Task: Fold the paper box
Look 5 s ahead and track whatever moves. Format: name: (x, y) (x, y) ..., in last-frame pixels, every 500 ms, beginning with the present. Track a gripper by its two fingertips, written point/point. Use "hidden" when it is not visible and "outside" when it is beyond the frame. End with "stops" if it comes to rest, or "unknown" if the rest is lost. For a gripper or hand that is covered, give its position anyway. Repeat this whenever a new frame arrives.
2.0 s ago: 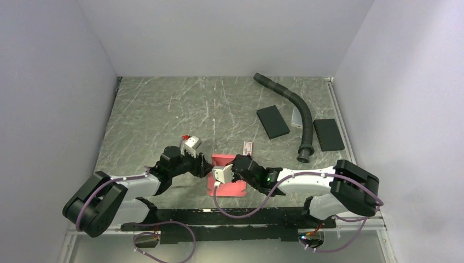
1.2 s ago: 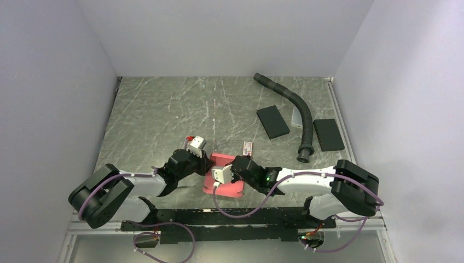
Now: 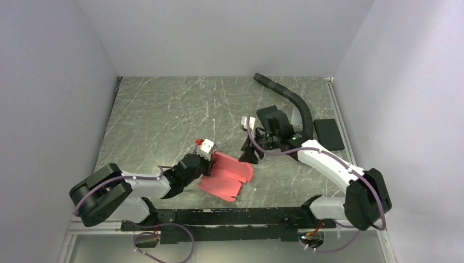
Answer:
robot's right gripper: (238, 160)/(241, 151) (233, 163)/(236, 159) (232, 166)/(234, 163) (232, 165)/(234, 163) (230, 166)/(232, 162) stops

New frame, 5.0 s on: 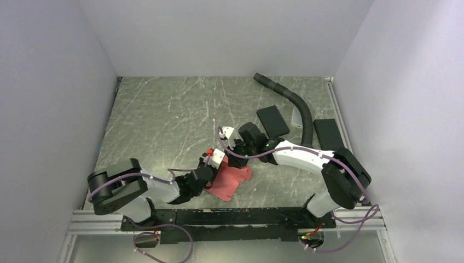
red paper box: (227, 177) (226, 175) (225, 175) (224, 175) (224, 175) (222, 173) (221, 169) (219, 172) (219, 171) (221, 169) (223, 169)
robot's left gripper: (211, 158)/(218, 162) (202, 162)/(215, 168) (193, 159)/(210, 166) (196, 157)/(210, 162) (204, 155)/(214, 159) (211, 158)/(211, 158) (208, 157)/(208, 157) (200, 169)/(200, 169) (201, 170)/(201, 170) (203, 168)/(203, 168) (199, 169)/(206, 167)
robot's right gripper: (228, 165)/(230, 161) (228, 164)/(231, 158) (229, 163)/(235, 151) (239, 157)/(243, 142) (240, 157)/(243, 143) (240, 157)/(243, 143) (241, 158)/(245, 144) (242, 155)/(247, 142) (238, 158)/(243, 147) (238, 154)/(239, 152) (239, 151)/(239, 150)

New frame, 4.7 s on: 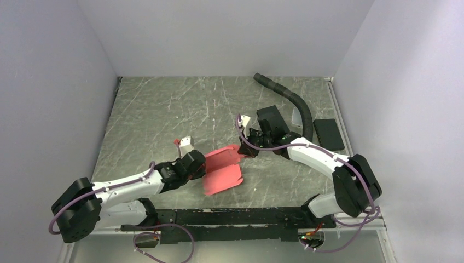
robot's left gripper: (202, 168)/(204, 168) (196, 169)/(208, 166) (199, 156)/(214, 165) (193, 166)/(210, 169) (198, 165)/(210, 165) (203, 159)/(209, 159) stops

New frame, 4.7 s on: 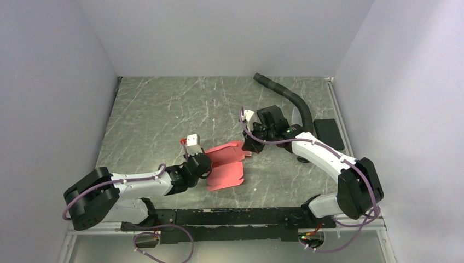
red paper box: (225, 166) (224, 167) (223, 167) (222, 169) (221, 170) (222, 170) (223, 177) (223, 181) stops
robot's left gripper: (207, 158)/(207, 158) (207, 159)/(207, 159) (206, 159)/(206, 159) (203, 160)/(203, 160) (201, 161)/(201, 161) (204, 161)/(204, 161) (208, 162)/(208, 162) (212, 164)/(212, 164) stops
robot's right gripper: (243, 148)/(243, 148) (243, 148)/(243, 148) (241, 152)/(241, 152) (237, 156)/(240, 150) (244, 151)/(246, 141) (237, 153)/(237, 153) (243, 153)/(242, 142) (246, 174)/(240, 163) (245, 175)/(239, 164) (246, 174)/(240, 163) (244, 178)/(238, 168)

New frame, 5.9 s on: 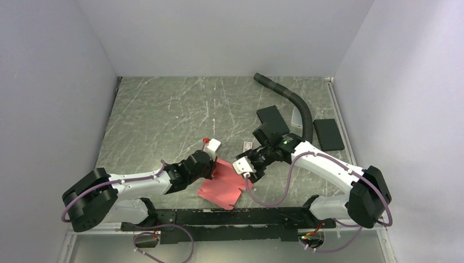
red paper box: (224, 183) (224, 183) (226, 182) (226, 180) (227, 178) (229, 175) (232, 175) (231, 174) (225, 172) (216, 162) (213, 152)
robot's left gripper: (215, 165)/(215, 165) (216, 165)/(216, 165) (217, 165)/(217, 165) (217, 165)/(217, 165) (214, 163)/(214, 163) (215, 165)/(215, 165) (215, 166)/(215, 166) (217, 166)/(217, 166) (211, 164)/(211, 164) (196, 151)/(196, 151) (195, 145)/(195, 145)
robot's right gripper: (245, 178)/(238, 166) (246, 177)/(239, 166) (243, 175)/(239, 167) (241, 171)/(239, 167) (238, 162)/(237, 159) (237, 155)/(236, 153) (237, 153)/(237, 153) (236, 149)/(236, 149) (239, 154)/(239, 139) (245, 151)/(245, 150) (240, 141)/(241, 140)

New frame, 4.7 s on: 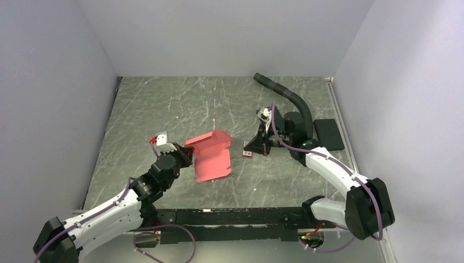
red paper box: (211, 155) (215, 149) (217, 148) (220, 147) (223, 146) (226, 146) (230, 146) (230, 146) (230, 147) (223, 147) (220, 149)
robot's left gripper: (192, 147)/(192, 147) (197, 141)/(197, 141) (200, 140)/(200, 140) (203, 139)/(203, 139) (207, 138)/(207, 138) (209, 137)/(209, 137) (212, 137)/(212, 137) (211, 138)/(211, 138) (210, 137)/(210, 137) (204, 136)/(204, 136) (200, 141)/(200, 141)
robot's right gripper: (244, 148)/(244, 148) (239, 140)/(240, 139) (238, 137)/(238, 137) (236, 138)/(237, 137) (236, 137)/(237, 136) (238, 135)/(238, 135) (240, 134)/(240, 134) (242, 135)/(242, 135) (240, 135)/(243, 135) (243, 142)/(242, 134) (251, 132)/(251, 125)

